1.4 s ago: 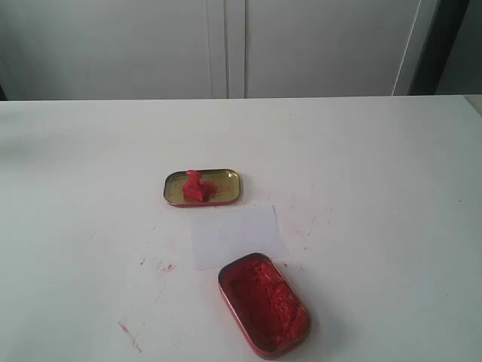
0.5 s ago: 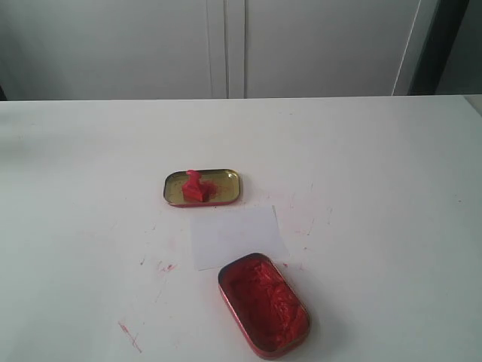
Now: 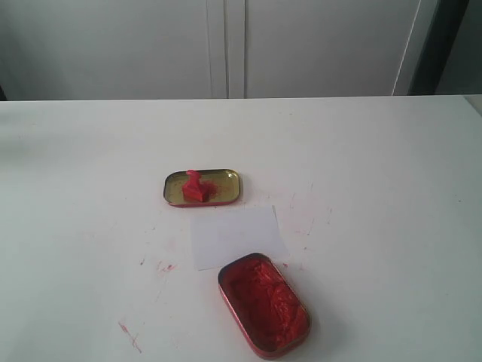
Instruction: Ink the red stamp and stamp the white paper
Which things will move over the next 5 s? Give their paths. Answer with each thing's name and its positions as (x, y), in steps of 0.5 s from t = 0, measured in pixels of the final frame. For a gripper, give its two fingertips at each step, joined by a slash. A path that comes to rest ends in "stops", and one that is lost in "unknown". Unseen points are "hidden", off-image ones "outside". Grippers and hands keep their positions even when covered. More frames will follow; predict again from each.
robot's right gripper: outside outside outside outside outside outside outside outside (478, 90)/(478, 90) (392, 105)/(392, 105) (319, 123)/(319, 123)

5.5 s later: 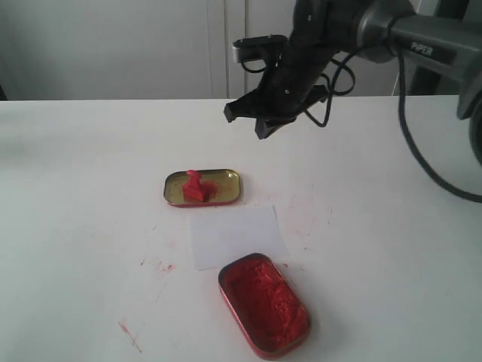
red stamp: (194, 187) (194, 187) (194, 187) (194, 187) (194, 187) (194, 187) (194, 187) (195, 181) (198, 174) (209, 173) (248, 192)
robot's right gripper: (259, 137)/(259, 137) (210, 150)/(210, 149) (181, 157)/(181, 156) (180, 171)/(192, 154) (184, 182)/(196, 165) (185, 187)/(196, 171) (189, 189)/(193, 183) (189, 186)/(193, 181) (186, 168)/(191, 164) (200, 171)/(207, 167) (238, 190)/(245, 186)

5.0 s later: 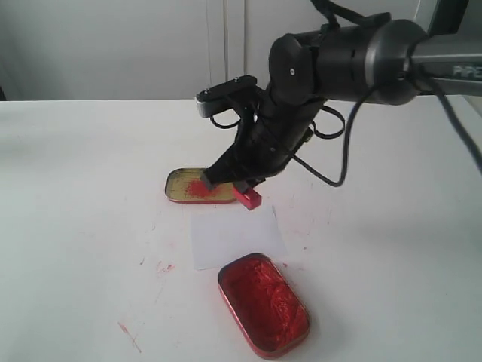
red stamp: (248, 192) (253, 233) (259, 274) (260, 287) (261, 291) (262, 293) (262, 293) (269, 296) (275, 298) (266, 287) (261, 290)
red ink pad tin: (264, 305) (264, 305) (264, 305) (264, 305) (264, 305) (264, 305) (264, 305) (271, 309) (278, 313) (267, 306) (263, 308)
robot's right gripper: (238, 190)/(245, 186) (255, 249)/(263, 245) (253, 275)/(262, 271) (253, 281)/(261, 277) (253, 286)/(262, 281) (258, 293)/(267, 288) (260, 299)/(269, 295) (259, 297)/(268, 293) (265, 289)/(274, 285) (257, 281)/(266, 278) (253, 286)/(261, 283)

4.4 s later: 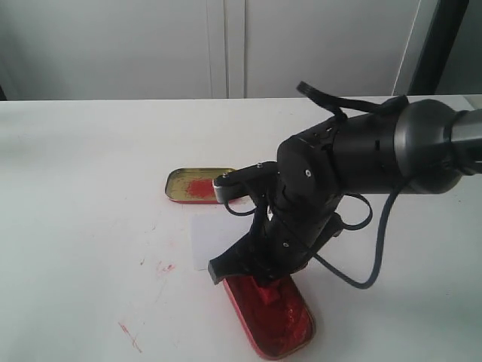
red stamp: (267, 287) (262, 289) (257, 292) (253, 294) (251, 290) (249, 285) (242, 259) (232, 219) (234, 222) (238, 228) (236, 228)
red ink pad tin: (268, 305) (264, 307) (259, 309) (257, 311) (255, 308) (252, 305) stops
robot's right gripper: (258, 282)/(267, 279) (254, 281)/(262, 278) (251, 289)/(259, 287) (246, 289)/(254, 287) (243, 282)/(251, 279) (242, 281)/(249, 278) (235, 256)/(242, 253) (223, 210)/(230, 206) (228, 221)/(234, 217) (231, 226)/(237, 222) (231, 231)/(237, 227)

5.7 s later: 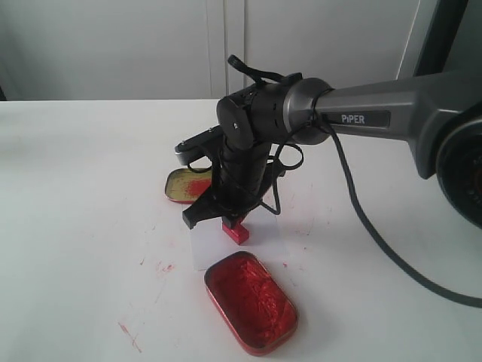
red stamp: (236, 228) (236, 228) (236, 228) (236, 226) (237, 221) (235, 216) (211, 205) (236, 169) (297, 199) (316, 230) (322, 246)
robot's right gripper: (233, 238)/(239, 234) (232, 236)/(238, 233) (232, 235)/(237, 231) (229, 226)/(235, 222) (230, 219)/(237, 215) (228, 211)/(235, 207) (200, 205)/(207, 204) (225, 160)/(231, 161) (297, 187)/(301, 191) (305, 225)/(310, 229) (313, 237)/(318, 240)

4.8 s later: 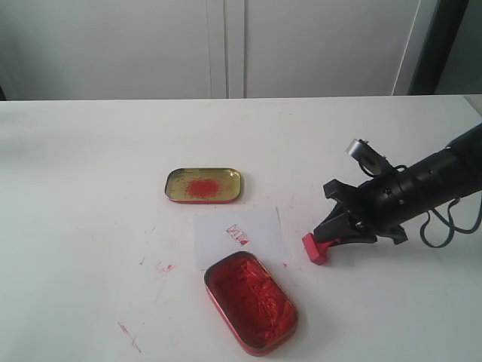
robot's right gripper: (311, 236)/(316, 240) (312, 233)/(324, 240) (318, 216)/(339, 228) (336, 210)/(337, 210) (365, 206)/(365, 206) (420, 226)/(420, 226) (461, 221)/(462, 221) outside outside outside outside

